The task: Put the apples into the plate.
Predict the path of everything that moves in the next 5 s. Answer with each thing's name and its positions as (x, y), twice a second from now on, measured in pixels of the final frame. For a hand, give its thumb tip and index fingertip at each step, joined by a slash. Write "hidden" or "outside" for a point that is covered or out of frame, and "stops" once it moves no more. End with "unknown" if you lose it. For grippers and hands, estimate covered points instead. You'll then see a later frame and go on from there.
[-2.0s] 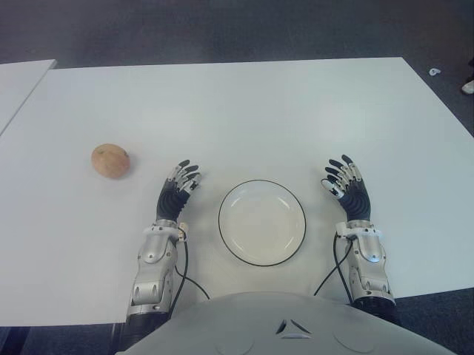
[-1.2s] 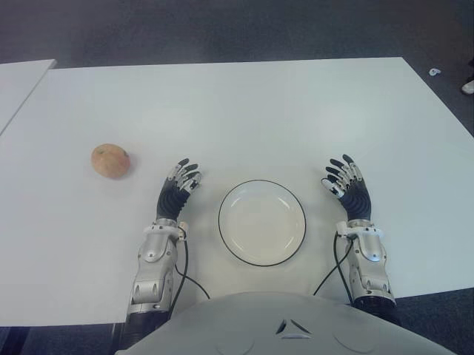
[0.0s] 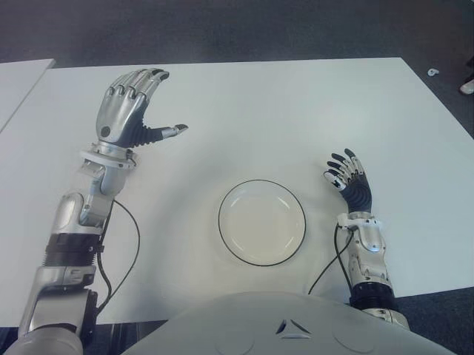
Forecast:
left robot hand: (187, 127)/(169, 74) (178, 124)/(163, 70) (158, 124)/(146, 76) (130, 136)/(115, 90) (128, 147)/(113, 105) (132, 158)/(117, 120) (138, 168)/(124, 134) (142, 170)/(128, 137) (146, 172)/(132, 141) stops
right robot hand: (325, 173)/(345, 149) (327, 172)/(347, 148) (327, 172)/(347, 147) (330, 173)/(349, 149) (335, 175)/(353, 151) (339, 176)/(356, 152) (343, 177)/(359, 153) (346, 178)/(362, 154) (349, 178)/(363, 154) (355, 179)/(367, 155) (361, 180)/(372, 156)

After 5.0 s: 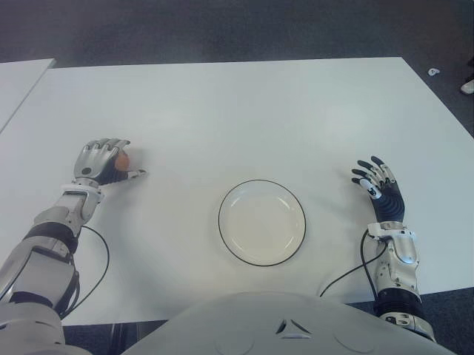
left robot hand: (145, 172)/(130, 143) (144, 173)/(128, 143) (142, 173)/(127, 143) (139, 175)/(123, 144) (133, 177)/(118, 146) (133, 176)/(118, 144) (132, 175)/(118, 142) (132, 174)/(117, 142) (131, 174)/(116, 141) (124, 175)/(107, 142) (126, 174)/(107, 141)
right robot hand: (361, 180)/(372, 156) (366, 180)/(376, 157) (367, 179)/(376, 157) (367, 178)/(377, 156) (371, 182)/(378, 159) (371, 180)/(378, 160) (369, 179)/(376, 159) (369, 178)/(376, 159) (369, 177)/(376, 158) stops

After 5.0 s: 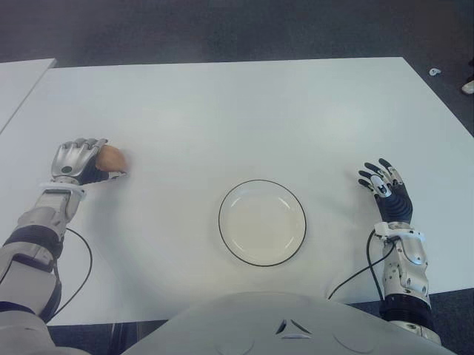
red-yellow apple: (107, 160) (107, 160) (106, 160) (106, 160) (105, 160) (110, 159) (131, 154) (144, 140) (177, 144) (210, 148) (239, 154)
left robot hand: (126, 174)/(107, 141) (126, 173)/(107, 141) (126, 172)/(104, 143) (126, 171)/(103, 143) (126, 169)/(101, 143) (132, 169)/(107, 143) (150, 166)/(129, 137) (163, 156)/(144, 121) (193, 163)/(181, 125) (224, 170)/(217, 128) (250, 178)/(249, 133)
right robot hand: (373, 176)/(379, 159) (374, 175)/(381, 160) (376, 174)/(383, 157) (377, 173)/(385, 156) (378, 172)/(386, 155) (378, 171)/(385, 154) (374, 171)/(381, 156) (369, 174)/(375, 158) (364, 173)/(372, 156) (359, 173)/(368, 155) (355, 173)/(365, 154)

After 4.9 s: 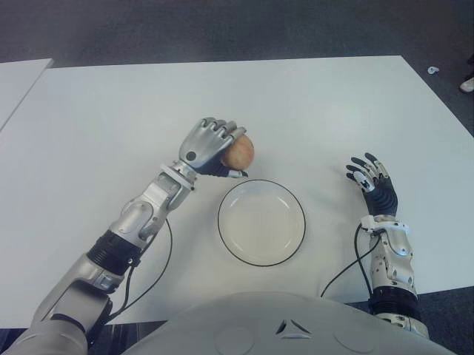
red-yellow apple: (236, 152) (249, 164) (264, 180) (266, 192) (265, 203) (263, 209) (261, 212) (261, 212) (261, 211) (259, 211) (248, 225)
left robot hand: (248, 175)/(246, 131) (259, 189)/(261, 143) (273, 206)/(277, 159) (274, 218)/(279, 171) (272, 229)/(276, 181) (272, 235)/(275, 188) (270, 238)/(272, 192) (270, 238)/(272, 192) (270, 238)/(271, 191) (270, 235)/(274, 186) (268, 230)/(275, 178)
right robot hand: (355, 172)/(365, 154) (355, 176)/(365, 155) (351, 181)/(361, 159) (347, 183)/(358, 161) (344, 184)/(357, 162) stops

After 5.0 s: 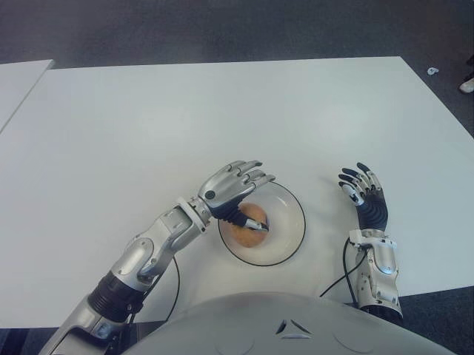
red-yellow apple: (248, 225) (244, 223) (260, 212) (257, 215) (253, 219) stops
left robot hand: (268, 230)/(275, 178) (268, 231)/(276, 177) (268, 230)/(273, 178) (244, 199)/(240, 156) (220, 167)/(207, 134) (201, 152)/(183, 127) (191, 159)/(173, 143) (187, 169)/(172, 157) (189, 167)/(174, 154) (192, 168)/(176, 155) (195, 170)/(179, 156)

